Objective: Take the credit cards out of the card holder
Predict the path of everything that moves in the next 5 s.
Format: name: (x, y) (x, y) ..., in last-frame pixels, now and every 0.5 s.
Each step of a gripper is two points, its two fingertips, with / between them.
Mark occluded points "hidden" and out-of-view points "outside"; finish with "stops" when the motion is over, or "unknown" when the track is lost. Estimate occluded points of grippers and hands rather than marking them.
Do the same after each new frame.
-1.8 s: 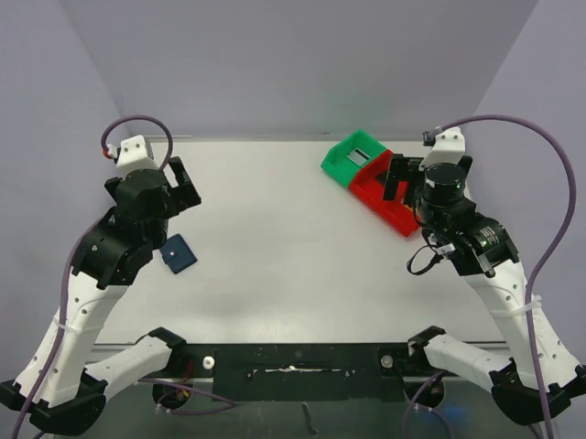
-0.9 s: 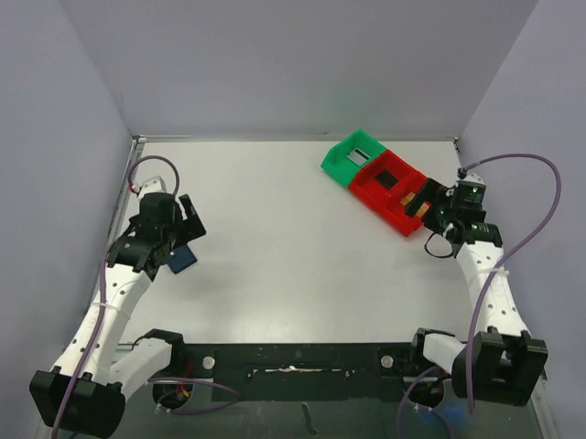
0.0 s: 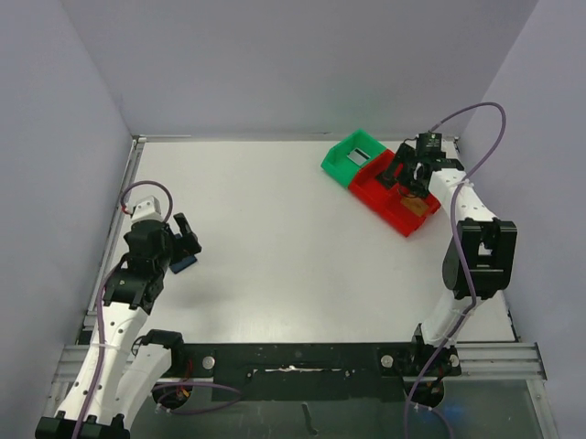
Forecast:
blue card holder: (178, 253) (178, 253) (178, 253) (178, 253) (178, 253) (178, 253) (178, 253) (178, 253) (178, 253) (197, 263) (233, 282)
green and red three-bin tray: (381, 183) (381, 183) (381, 183) (369, 185) (351, 190) (329, 199) (311, 208) (309, 212) stops
robot's left gripper: (165, 247)/(195, 236) (166, 245)/(196, 235) (167, 246)/(196, 236) (167, 247)/(197, 237) (167, 247)/(197, 237) (167, 247)/(196, 237) (167, 248)/(196, 237) (165, 251)/(194, 238) (142, 252)/(166, 233) (167, 254)/(182, 243) (219, 281)/(233, 273)
robot's right gripper: (387, 178)/(408, 191) (390, 178)/(405, 186) (389, 186)/(400, 191) (385, 189)/(393, 193) (376, 192)/(383, 194) (342, 202)/(348, 202) (325, 211)/(331, 210) (322, 211)/(336, 210) (327, 188)/(348, 188) (336, 228)/(356, 229) (337, 261)/(355, 266)

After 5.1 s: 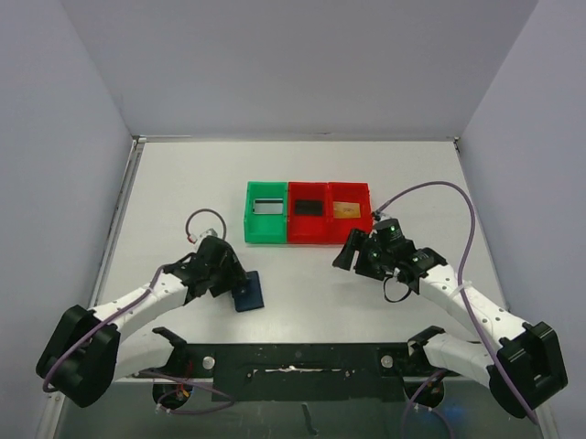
blue card holder: (247, 291) (286, 307) (287, 307) (287, 307) (287, 307) (287, 307) (287, 307) (287, 307) (287, 307) (290, 306) (293, 304)
robot's left gripper: (234, 286)/(248, 279) (280, 290)/(296, 284) (263, 292)/(283, 283) (244, 299)/(263, 287) (244, 300)/(264, 289) (252, 298)/(272, 289) (255, 290)/(274, 283) (255, 297)/(273, 291) (270, 300)/(283, 298) (277, 305)/(282, 305) (277, 294)/(289, 294)
robot's right gripper: (335, 264)/(354, 270) (337, 253)/(360, 262) (328, 215)/(345, 218) (328, 217)/(337, 218) (333, 224)/(339, 224) (327, 221)/(350, 222) (337, 229)/(363, 239) (305, 276)/(324, 288) (300, 297)/(312, 307) (300, 302)/(302, 304) (300, 293)/(300, 293)

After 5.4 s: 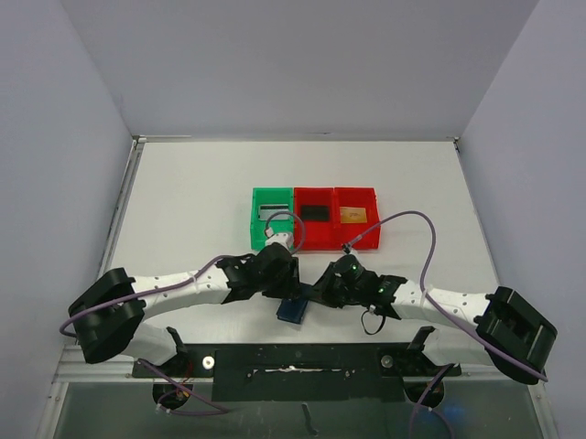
blue card holder: (295, 303) (301, 299) (307, 297) (313, 297) (317, 300) (318, 301) (318, 301) (316, 299) (305, 292) (302, 291) (299, 292)
robot's left gripper: (288, 290)/(301, 292) (293, 291)/(299, 292) (285, 289)/(287, 289) (293, 292)/(297, 292) (296, 295)/(296, 295) (293, 294)/(303, 295) (298, 287)/(300, 287) (300, 290)/(300, 290) (302, 277)/(302, 277) (301, 278)/(301, 278) (262, 292)/(262, 292)
robot's right gripper: (306, 295)/(307, 295) (313, 292)/(313, 292) (319, 286)/(320, 286) (324, 290)/(325, 290) (326, 288)/(341, 297) (318, 286)/(333, 293) (317, 290)/(330, 297) (315, 291)/(330, 298) (310, 284)/(326, 291) (316, 275)/(332, 284) (309, 278)/(320, 284)

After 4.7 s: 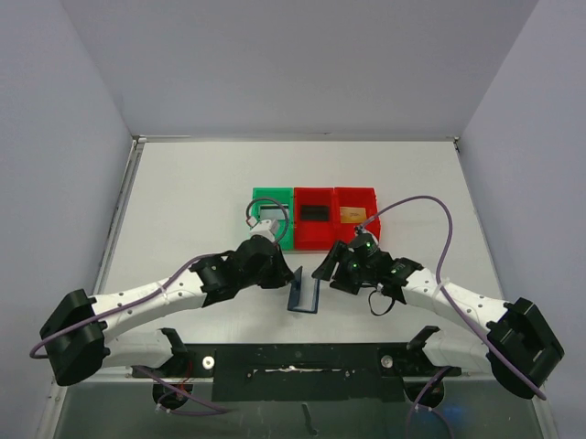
robot's left gripper: (294, 276)/(294, 276) (260, 296)/(260, 296) (262, 297)/(262, 297) (262, 297)/(262, 297) (264, 297)/(264, 297) (265, 291)/(270, 290) (265, 294)/(277, 290) (273, 296)/(284, 291) (274, 293)/(285, 288) (277, 293)/(278, 293) (275, 294)/(280, 293)
robot's right gripper: (314, 275)/(328, 283) (306, 282)/(317, 287) (299, 280)/(312, 286) (299, 284)/(314, 290) (291, 286)/(305, 292) (270, 285)/(284, 290) (277, 285)/(287, 291) (278, 282)/(288, 290) (276, 281)/(289, 290) (276, 276)/(285, 283) (277, 275)/(282, 278)

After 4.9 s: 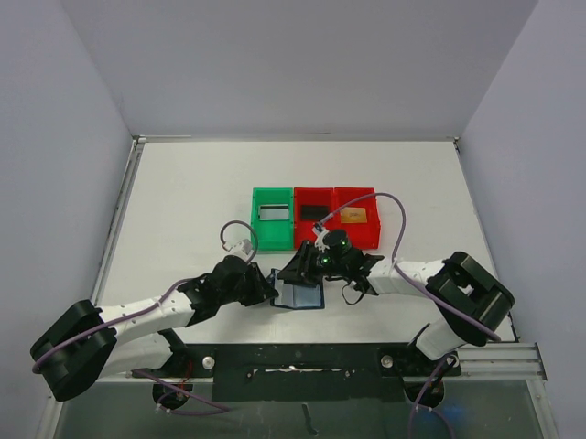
blue card holder: (297, 291) (297, 291) (297, 291) (298, 292) (303, 296) (308, 300) stops
robot's left gripper: (276, 294)/(278, 293) (275, 292)/(284, 289) (277, 295)/(281, 294) (281, 298)/(281, 298) (288, 306)/(288, 306) stops
robot's right gripper: (278, 276)/(283, 279) (277, 276)/(282, 279) (277, 275)/(281, 278) (292, 267)/(309, 276) (313, 285)/(332, 292) (313, 297)/(326, 301) (314, 297)/(325, 301) (313, 298)/(319, 299) (310, 296)/(319, 298) (303, 290)/(310, 292) (291, 289)/(298, 291)

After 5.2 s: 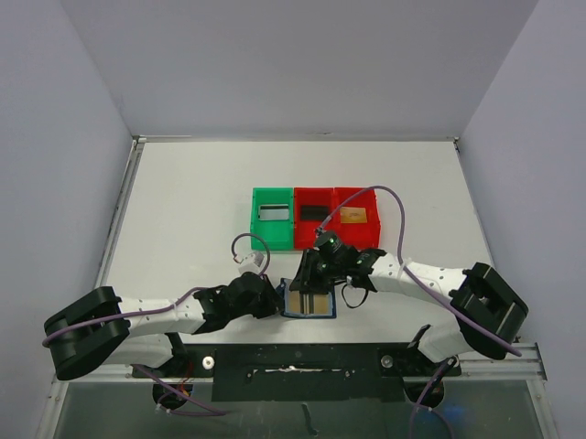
robot's left gripper: (288, 305)/(288, 305) (278, 305)/(285, 303) (272, 303)/(280, 300) (282, 292)/(293, 290) (299, 300)/(310, 301) (280, 292)/(289, 291) (278, 300)/(286, 299) (282, 303)/(286, 303) (290, 300)/(290, 300) (287, 300)/(290, 300) (289, 281)/(302, 280)
robot's right gripper: (292, 288)/(299, 290) (299, 287)/(308, 291) (301, 277)/(310, 281) (308, 277)/(323, 284) (310, 275)/(323, 281) (307, 288)/(318, 292) (296, 287)/(303, 289) (302, 295)/(308, 297) (304, 295)/(310, 297) (313, 293)/(321, 294) (323, 277)/(331, 280)

